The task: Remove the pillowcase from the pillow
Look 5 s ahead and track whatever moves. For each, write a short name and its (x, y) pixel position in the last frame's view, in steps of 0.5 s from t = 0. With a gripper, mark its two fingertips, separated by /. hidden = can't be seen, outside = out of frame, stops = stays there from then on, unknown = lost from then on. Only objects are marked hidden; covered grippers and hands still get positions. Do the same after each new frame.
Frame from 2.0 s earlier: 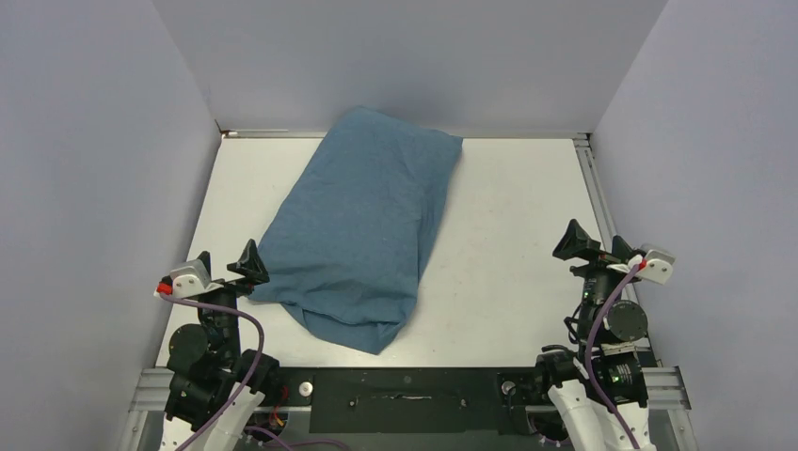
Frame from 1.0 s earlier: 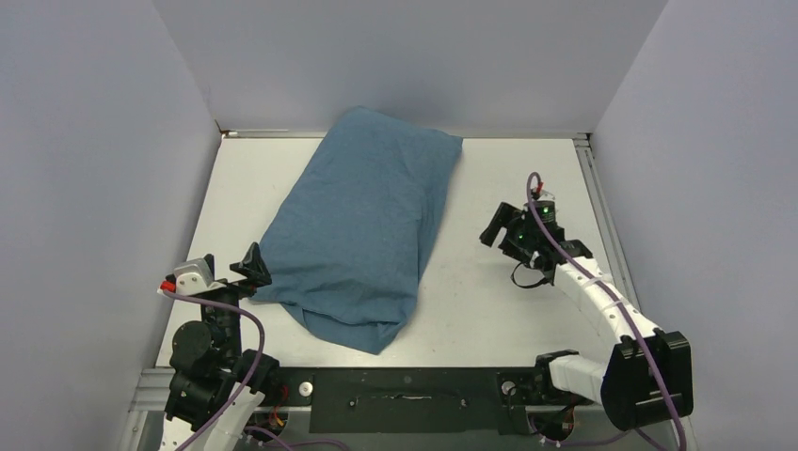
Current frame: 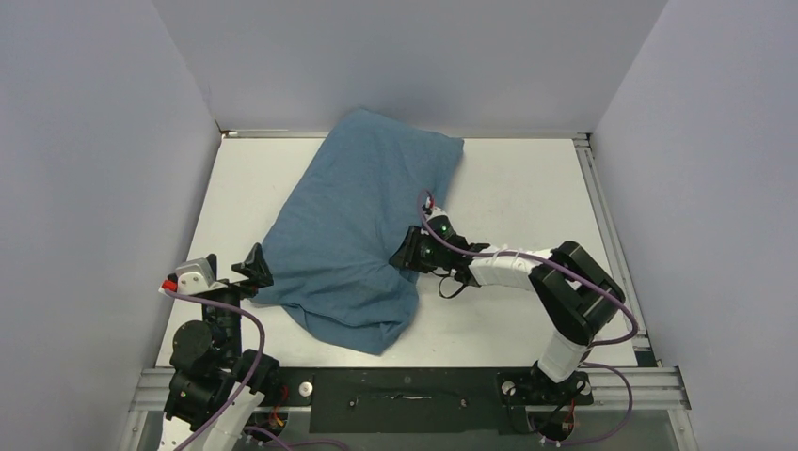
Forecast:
blue pillowcase: (359, 229) (396, 245) (417, 249) (418, 249) (410, 250) (372, 235) (358, 238) stops
robot's left gripper: (217, 253)/(257, 243) (244, 241)/(284, 235) (308, 250)/(340, 244) (343, 246)/(374, 240) (358, 261)/(361, 260) (340, 271)/(341, 271) (321, 253)/(354, 250) (355, 249)/(390, 259) (415, 276)/(440, 298) (424, 296)/(437, 309) (433, 305)/(439, 311)
robot's right gripper: (391, 263)/(396, 264) (445, 255)/(446, 256) (461, 255)/(483, 259) (466, 230)/(493, 239) (431, 239)/(458, 245) (379, 208)/(404, 209) (417, 207)/(444, 210) (455, 223)/(484, 229) (482, 242)/(511, 252) (493, 245)/(519, 258) (491, 244)/(516, 257)

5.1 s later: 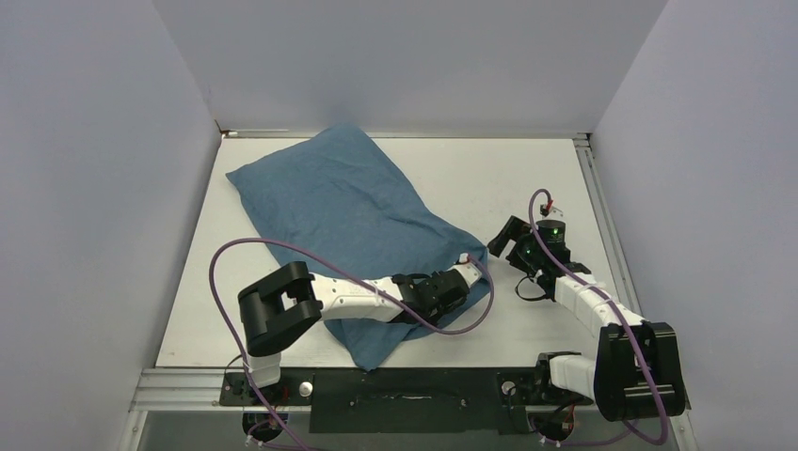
blue pillowcase: (358, 239) (358, 239) (356, 237) (353, 234) (349, 233) (349, 233) (349, 233) (346, 231) (341, 228) (340, 228) (348, 230)
robot's left gripper: (434, 305)/(438, 308) (438, 292)/(438, 292) (429, 276)/(429, 276) (401, 235)/(401, 235) (364, 215)/(364, 215) (352, 231)/(352, 231) (348, 230)/(348, 230) (340, 228)/(340, 228) (337, 207)/(337, 207) (333, 218)/(333, 218) (308, 221)/(331, 225)
robot's right gripper: (490, 244)/(516, 257) (486, 241)/(511, 252) (471, 251)/(497, 256) (431, 279)/(453, 274) (405, 299)/(421, 292) (379, 296)/(402, 292) (372, 279)/(397, 282) (380, 273)/(403, 280) (382, 270)/(404, 278) (382, 270)/(390, 272) (401, 258)/(402, 258)

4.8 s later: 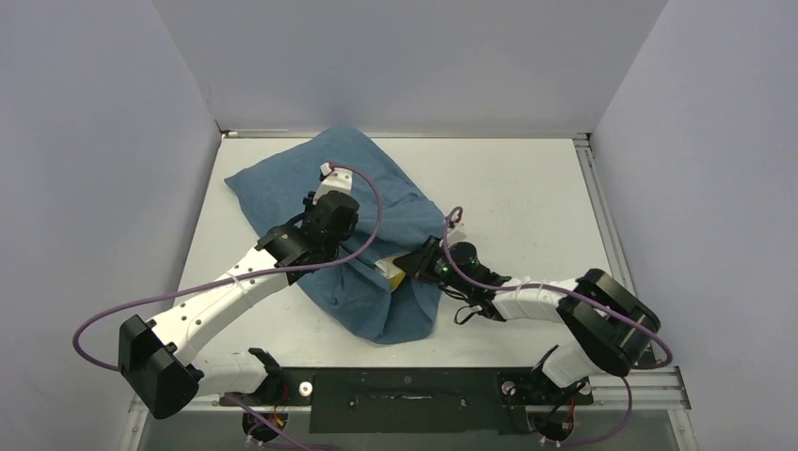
blue pillowcase: (345, 229) (353, 231) (355, 232) (356, 231) (363, 224) (376, 216) (378, 210) (375, 209) stops
cream pillow with yellow edge: (349, 224) (356, 226) (358, 227) (359, 227) (369, 225) (386, 225) (385, 227) (382, 227) stops
robot's left gripper: (316, 221)/(321, 222) (314, 230)/(352, 238) (342, 277)/(374, 289) (354, 297)/(364, 301) (347, 293)/(347, 293) (346, 289)/(346, 289) (332, 285)/(336, 284) (329, 250)/(361, 249) (389, 207)/(418, 220) (446, 199)/(468, 214) (470, 202)/(470, 202)
robot's right gripper: (396, 261)/(397, 262) (406, 260)/(408, 260) (409, 260)/(411, 261) (411, 260)/(412, 261) (426, 253)/(428, 253) (453, 243)/(454, 243) (452, 246)/(453, 246) (445, 244)/(446, 245) (431, 250)/(432, 250) stops

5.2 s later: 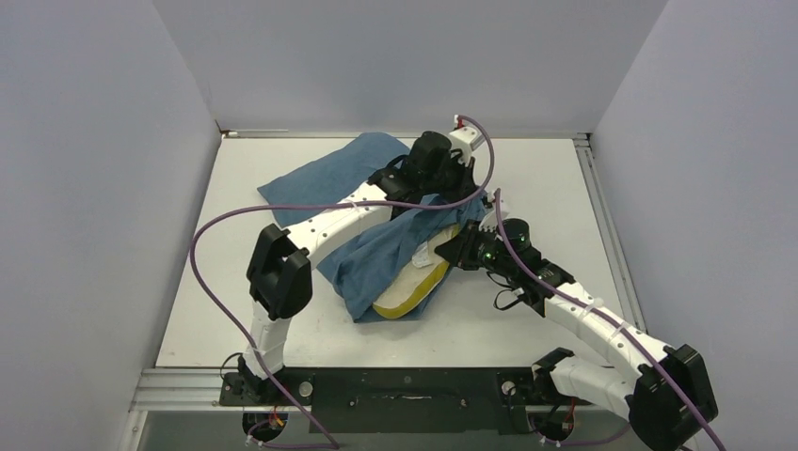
blue pillowcase: (370, 212) (367, 221) (355, 244) (342, 249) (349, 265) (341, 262) (343, 257) (348, 252) (352, 234) (354, 230) (360, 232)
cream pillow with yellow edge: (379, 228) (380, 235) (377, 246) (372, 249) (377, 265) (372, 261) (375, 255) (384, 249) (409, 231) (416, 229) (415, 238)
robot's left gripper: (474, 187)/(474, 187) (470, 165)/(470, 165) (431, 167)/(431, 167) (401, 165)/(403, 165) (344, 165)/(369, 165) (372, 198)/(399, 201) (365, 268)/(387, 272) (389, 285)/(389, 285) (341, 274)/(341, 274) (317, 278)/(332, 271) (341, 228)/(367, 223)
robot's right gripper: (436, 250)/(437, 250) (437, 245)/(439, 245) (446, 239)/(448, 239) (444, 236)/(446, 236) (441, 250)/(442, 250) (436, 243)/(437, 243) (445, 231)/(446, 231) (451, 227)/(453, 227) (480, 198)/(482, 199) (483, 202)/(484, 202) (471, 211)/(472, 211)

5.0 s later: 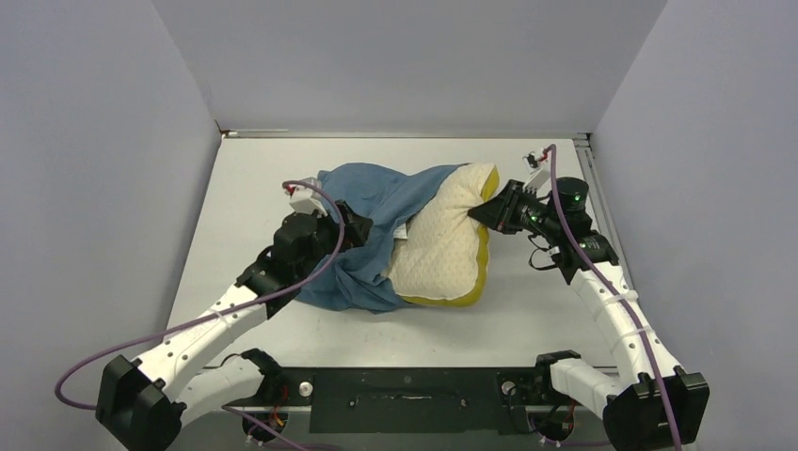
blue pillowcase: (360, 232) (347, 239) (348, 239) (342, 247) (327, 266) (335, 270) (342, 267) (343, 262) (345, 260) (350, 252) (352, 240)
cream pillow with yellow edge: (415, 238) (400, 243) (401, 243) (402, 243) (405, 240) (415, 248) (419, 252) (419, 252) (421, 251) (430, 247) (441, 245)
robot's left gripper: (343, 225)/(369, 220) (391, 172)/(416, 173) (424, 178)/(433, 179) (394, 173)/(394, 173) (321, 177)/(321, 177) (337, 174)/(348, 173) (369, 210)/(392, 213) (351, 277)/(377, 282) (357, 298)/(371, 300) (349, 285)/(349, 285) (310, 280)/(310, 280)
robot's right gripper: (469, 212)/(471, 212) (450, 223)/(451, 223) (449, 227)/(450, 227) (455, 225)/(457, 225) (474, 215)/(475, 215) (483, 226)/(485, 226) (487, 232)/(489, 233) (486, 229)/(488, 229) (486, 227)/(488, 228) (507, 227)/(509, 228) (519, 227)/(521, 228)

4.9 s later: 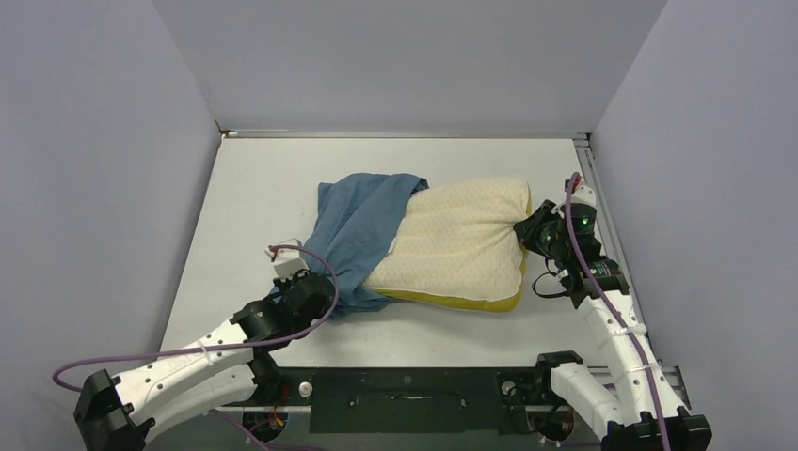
blue pillowcase: (353, 240) (349, 239) (348, 235) (348, 234) (348, 233) (349, 232) (363, 231) (356, 230) (348, 230) (348, 221) (349, 219)
cream pillow with yellow edge: (441, 244) (434, 248) (432, 254) (434, 255) (434, 255) (435, 254) (449, 257) (444, 264) (427, 277) (411, 287) (409, 288)
robot's left gripper: (313, 282)/(313, 282) (312, 277)/(312, 277) (313, 272)/(313, 272) (313, 267)/(313, 267) (312, 266)/(312, 266) (311, 265)/(311, 265) (311, 239)/(311, 239) (288, 215)/(289, 215) (279, 226)/(279, 226) (266, 224)/(278, 224) (258, 224)/(294, 222)
robot's right gripper: (519, 226)/(521, 227) (509, 234)/(512, 235) (455, 230)/(489, 226) (393, 302)/(416, 273) (392, 300)/(411, 272) (407, 284)/(410, 280) (429, 264)/(431, 263) (431, 269)/(432, 268) (419, 286)/(421, 282) (392, 273)/(416, 246) (426, 220)/(451, 216)

